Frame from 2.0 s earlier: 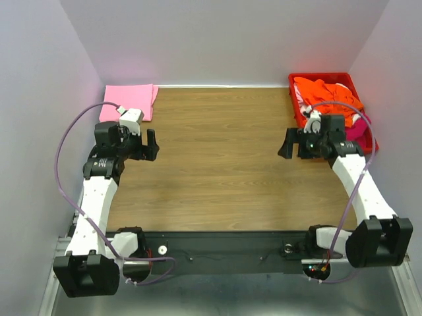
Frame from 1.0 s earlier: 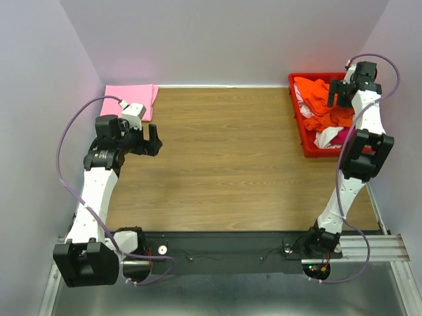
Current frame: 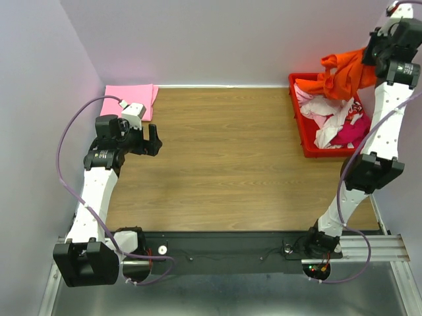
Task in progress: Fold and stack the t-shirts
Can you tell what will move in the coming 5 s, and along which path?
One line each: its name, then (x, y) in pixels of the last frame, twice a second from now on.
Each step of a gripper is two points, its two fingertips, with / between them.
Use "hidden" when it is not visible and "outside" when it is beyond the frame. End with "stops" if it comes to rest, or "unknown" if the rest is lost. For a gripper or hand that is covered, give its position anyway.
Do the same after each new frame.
orange t-shirt: (343, 76) (338, 69) (256, 147) (245, 157) (245, 157) (244, 157) (239, 156) (233, 153) (229, 151) (221, 160) (216, 165)
robot's left gripper: (141, 138)/(161, 143) (143, 131)/(163, 136) (144, 124)/(163, 129) (163, 134)/(177, 144) (214, 161)/(222, 176) (229, 174)/(232, 183) (204, 162)/(204, 162) (162, 150)/(162, 150) (156, 140)/(156, 140) (149, 170)/(149, 170) (165, 141)/(170, 147)
robot's right gripper: (366, 49)/(366, 49) (363, 8)/(363, 8) (235, 114)/(245, 107) (256, 144)/(270, 135) (278, 156)/(289, 152) (280, 158)/(288, 155) (285, 153)/(285, 153) (293, 115)/(293, 115) (292, 112)/(292, 112) (275, 162)/(275, 162) (275, 168)/(282, 162)

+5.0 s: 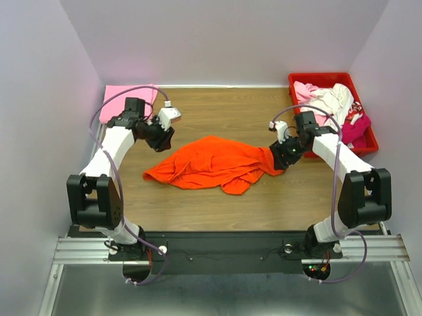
orange t-shirt: (216, 165) (216, 165) (216, 165) (216, 165) (216, 165) (216, 165) (216, 165) (216, 165) (208, 160) (202, 158) (201, 159)
robot's left gripper: (165, 141)/(170, 147) (174, 143)/(179, 147) (174, 143)/(179, 147) (174, 144)/(179, 147) (176, 144)/(182, 147) (179, 150)/(184, 153) (181, 152)/(185, 154) (185, 152)/(185, 152) (165, 122)/(165, 122) (152, 110)/(152, 110) (155, 123)/(155, 123)
robot's right gripper: (275, 168)/(282, 162) (283, 171)/(289, 166) (287, 174)/(293, 168) (285, 173)/(289, 168) (287, 168)/(287, 168) (287, 167)/(287, 167) (287, 167)/(287, 167) (287, 167)/(287, 167) (290, 153)/(290, 153) (285, 150)/(285, 150) (273, 174)/(277, 165)

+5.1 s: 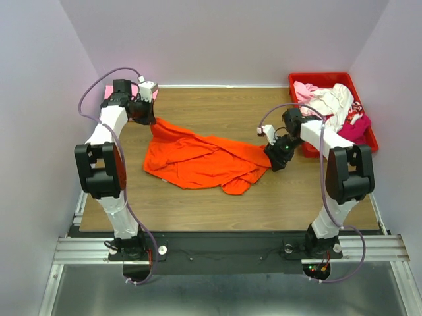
orange t-shirt: (202, 160) (203, 161) (202, 160) (202, 159) (200, 146) (195, 115) (203, 103) (214, 180) (226, 215) (216, 205) (205, 181)
robot's left gripper: (155, 122)/(155, 122) (156, 128)/(156, 128) (157, 125)/(157, 125) (156, 125)/(156, 125) (146, 102)/(146, 102) (125, 63)/(125, 63) (86, 70)/(86, 70) (46, 130)/(46, 130) (137, 149)/(137, 149) (145, 150)/(145, 150) (151, 112)/(151, 112)
robot's right gripper: (273, 171)/(277, 164) (277, 177)/(284, 171) (271, 175)/(278, 169) (278, 166)/(278, 166) (280, 120)/(280, 120) (297, 70)/(297, 70) (360, 55)/(360, 55) outside (302, 126)/(302, 126) (272, 138)/(272, 138) (268, 118)/(268, 118)

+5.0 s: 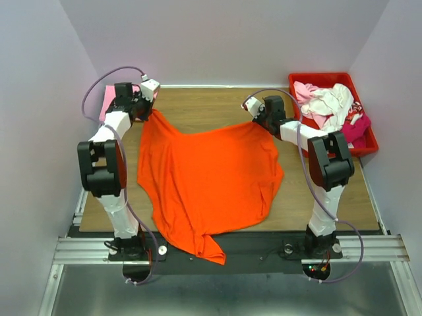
orange t-shirt: (205, 181) (210, 169) (210, 169) (211, 170) (212, 172) (212, 172) (212, 172) (212, 172) (213, 172) stops
robot's left gripper: (151, 112)/(151, 112) (162, 99)/(167, 102) (154, 118)/(161, 123) (155, 162)/(161, 166) (140, 162)/(146, 165) (140, 156)/(147, 160) (141, 171)/(148, 175) stops
robot's right gripper: (268, 118)/(268, 118) (268, 117)/(276, 108) (267, 119)/(274, 112) (269, 169)/(274, 164) (285, 174)/(290, 168) (277, 171)/(284, 164) (278, 188)/(286, 182) (277, 186)/(282, 182) (294, 192)/(294, 192) (303, 200)/(309, 193) (288, 192)/(291, 189)

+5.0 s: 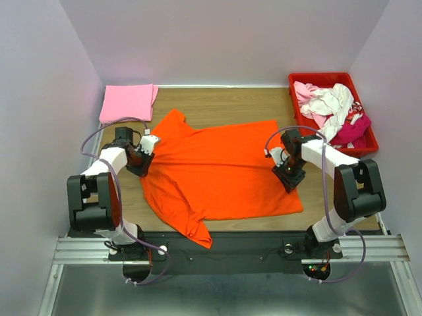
robot's left gripper: (142, 172)/(147, 174) (150, 182)/(154, 186) (142, 190)/(145, 196) (140, 174)/(143, 181) (153, 166)/(155, 170) (150, 172)/(154, 176) (168, 96)/(175, 100) (171, 110)/(179, 114) (175, 111)/(183, 114) (179, 110)/(185, 113) (180, 109)/(182, 110)
robot's right gripper: (288, 192)/(291, 189) (288, 193)/(292, 189) (293, 194)/(297, 190) (287, 182)/(291, 176) (278, 177)/(282, 173) (277, 186)/(282, 181) (253, 134)/(258, 131) (263, 127)/(271, 124) (276, 131)/(284, 128) (277, 135)/(282, 133) (278, 134)/(280, 134)

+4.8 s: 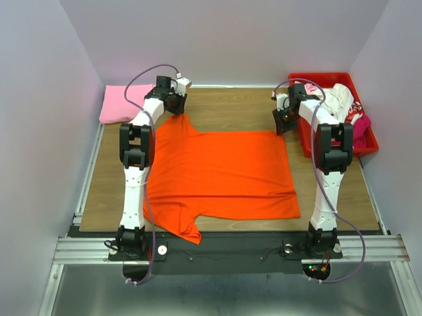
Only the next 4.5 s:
orange t-shirt: (211, 177) (211, 176) (211, 174) (211, 175) (211, 181) (212, 186) stops
robot's left gripper: (180, 110)/(183, 112) (181, 110)/(181, 110) (170, 99)/(170, 99) (169, 105)/(169, 105) (162, 120)/(162, 120) (158, 155)/(158, 155) (159, 167)/(159, 167) (157, 166)/(157, 166) (156, 167)/(160, 171) (172, 160)/(175, 164)
robot's right gripper: (278, 134)/(280, 133) (279, 133)/(279, 133) (279, 126)/(279, 126) (281, 120)/(281, 120) (283, 130)/(283, 130) (285, 144)/(285, 144) (285, 154)/(285, 154) (286, 157)/(286, 157) (286, 165)/(291, 159) (280, 156)/(283, 154)

